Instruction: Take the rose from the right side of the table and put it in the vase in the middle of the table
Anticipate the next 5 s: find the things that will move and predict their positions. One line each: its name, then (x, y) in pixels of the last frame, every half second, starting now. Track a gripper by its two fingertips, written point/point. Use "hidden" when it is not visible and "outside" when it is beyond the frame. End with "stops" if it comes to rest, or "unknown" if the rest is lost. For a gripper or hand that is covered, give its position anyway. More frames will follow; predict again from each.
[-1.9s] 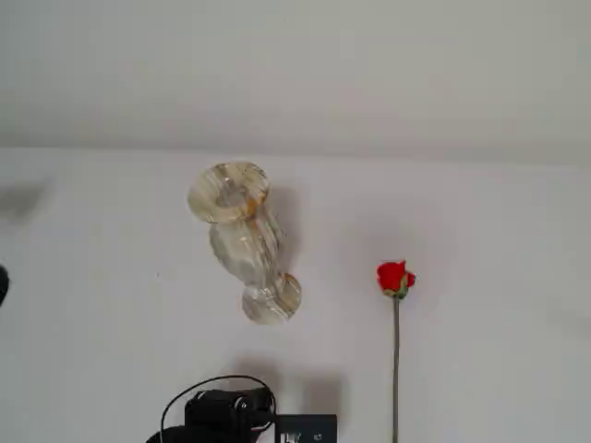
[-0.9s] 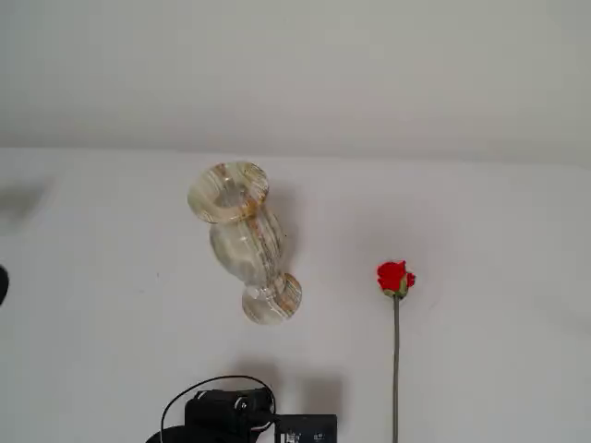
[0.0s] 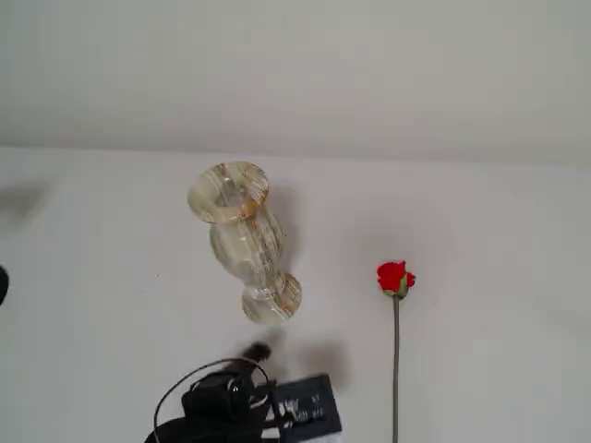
red rose with stem: (396, 334) (396, 334) (396, 334) (391, 333) (386, 333) (381, 332) (383, 339) (389, 273) (322, 168) (140, 76) (101, 83)
black robot gripper: (258, 344)/(268, 351) (302, 235)/(315, 244) (405, 241)/(408, 252) (389, 254)/(399, 269) (372, 267)/(389, 285) (356, 280)/(380, 302) (352, 299)/(366, 312) (357, 231)/(366, 241) (287, 123)/(295, 135) (96, 42)/(105, 56) (66, 48)/(74, 63)

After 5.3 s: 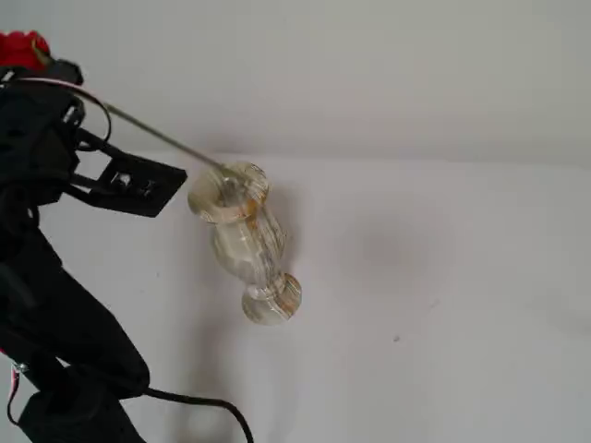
red rose with stem: (100, 102) (93, 126) (104, 143) (115, 135) (110, 140) (107, 144) stops
black robot gripper: (71, 65)/(79, 79) (68, 90)/(75, 104) (81, 112)/(88, 128) (184, 112)/(192, 127) (240, 94)/(248, 108) (180, 88)/(196, 120) (118, 172)/(141, 216) (171, 325)/(187, 350) (226, 386)/(236, 393) (240, 406)/(251, 410) (245, 407)/(256, 411)

